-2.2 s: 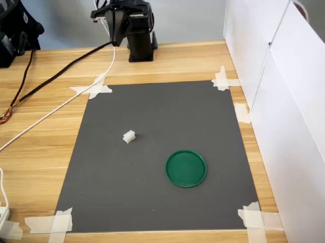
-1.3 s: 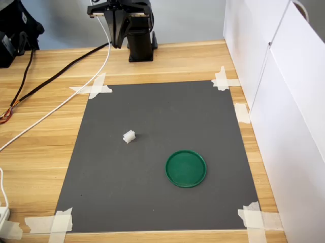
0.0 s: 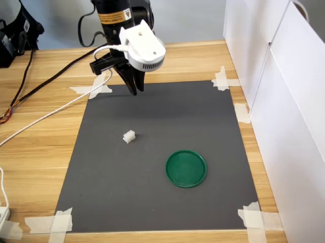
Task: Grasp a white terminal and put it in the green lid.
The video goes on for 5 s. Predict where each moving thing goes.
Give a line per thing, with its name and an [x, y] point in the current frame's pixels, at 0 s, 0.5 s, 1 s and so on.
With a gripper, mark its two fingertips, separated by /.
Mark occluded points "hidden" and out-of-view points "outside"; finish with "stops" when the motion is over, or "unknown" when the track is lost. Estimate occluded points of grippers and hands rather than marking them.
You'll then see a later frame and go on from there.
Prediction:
gripper: [140, 89]/[132, 93] [144, 84]/[118, 101] [146, 104]/[123, 123] [149, 113]/[127, 133] [146, 112]/[125, 131] [128, 106]/[101, 127] [120, 112]/[94, 133] [127, 127]/[103, 148] [129, 125]/[106, 146] [141, 110]/[116, 131] [139, 118]/[116, 137]

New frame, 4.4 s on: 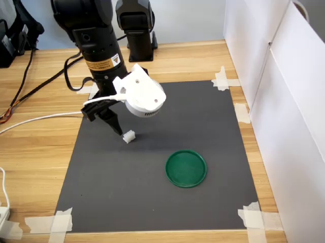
white terminal: [129, 137] [129, 137] [129, 137] [129, 137] [129, 137] [129, 137] [150, 139] [183, 152] [181, 160] stops
gripper: [140, 111]/[116, 132] [138, 117]/[115, 136] [141, 122]/[119, 142] [140, 126]/[119, 145] [140, 128]/[119, 145] [136, 131]/[125, 139] [151, 135]/[139, 145] [184, 146]/[175, 157] [183, 153]/[174, 167] [191, 138]/[176, 158] [158, 40]/[154, 40]

